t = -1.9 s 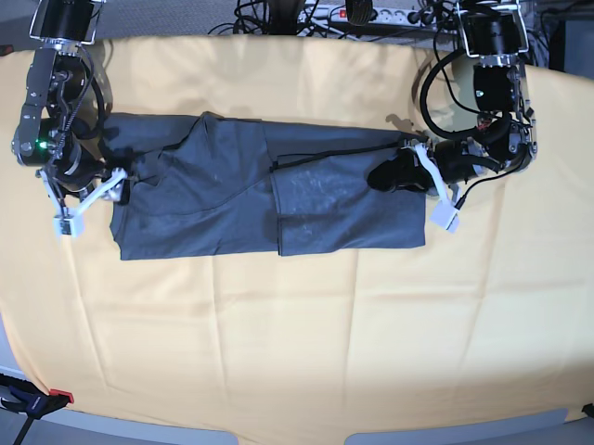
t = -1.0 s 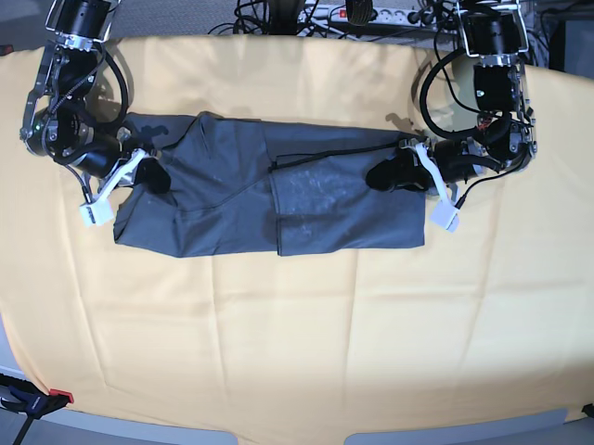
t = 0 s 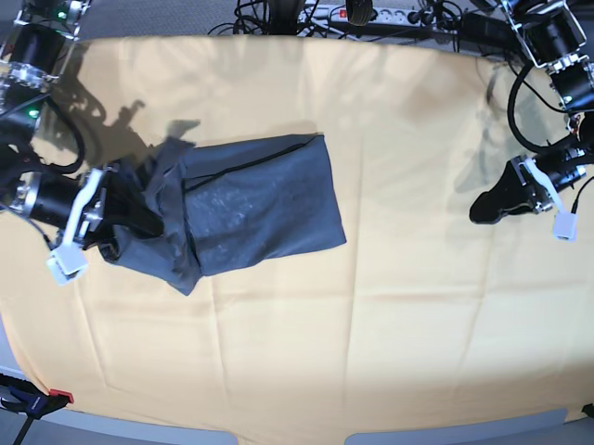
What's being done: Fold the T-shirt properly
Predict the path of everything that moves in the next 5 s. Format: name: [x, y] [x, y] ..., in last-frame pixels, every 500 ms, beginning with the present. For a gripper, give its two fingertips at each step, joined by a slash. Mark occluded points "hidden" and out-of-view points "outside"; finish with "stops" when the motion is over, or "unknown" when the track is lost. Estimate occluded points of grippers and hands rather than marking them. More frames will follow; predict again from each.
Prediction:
dark blue T-shirt: [225, 207] [259, 208] [296, 202] [306, 194] [305, 194] [304, 198] [303, 203] [301, 208] [305, 208] stops
robot's left gripper: [476, 221]/[476, 220] [475, 221]/[475, 221] [475, 221]/[475, 221] [477, 222]/[477, 222] [369, 175]/[369, 174] [341, 118]/[341, 117] [376, 175]/[375, 174] [383, 256]/[382, 256] [396, 258]/[396, 257] [420, 204]/[420, 204] [425, 222]/[424, 222]
robot's right gripper: [157, 236]/[154, 240] [278, 217]/[275, 222] [388, 158]/[373, 195] [310, 282]/[308, 283] [243, 294]/[242, 294] [266, 268]/[265, 269] [248, 231]/[247, 232] [242, 147]/[241, 148] [201, 167]/[199, 168] [206, 202]/[204, 203] [240, 149]/[239, 150]

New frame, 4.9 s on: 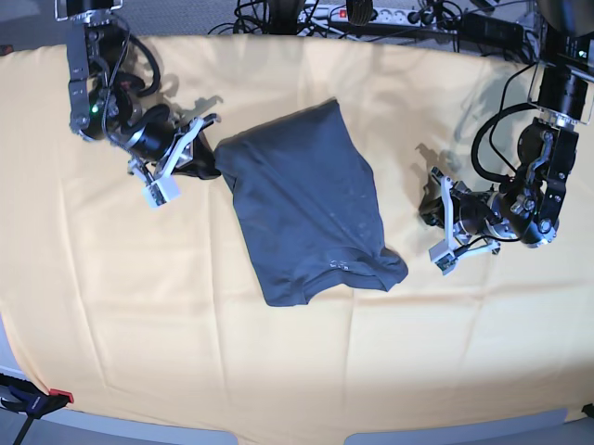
robot's left gripper: [426, 221]/[425, 221] [425, 221]/[425, 220] [407, 245]/[407, 244] [350, 182]/[350, 182] [358, 177]/[358, 177] [336, 159]/[336, 159] [335, 129]/[334, 128] [335, 112]/[335, 111] [378, 150]/[378, 149] [453, 168]/[453, 168] [503, 121]/[503, 121]
robot's right gripper: [229, 160]/[228, 161] [229, 129]/[227, 130] [272, 163]/[271, 165] [262, 133]/[261, 134] [210, 148]/[209, 149] [242, 231]/[241, 233] [276, 261]/[275, 263] [237, 286]/[236, 286] [229, 338]/[227, 338] [139, 242]/[138, 243] [103, 112]/[102, 113]

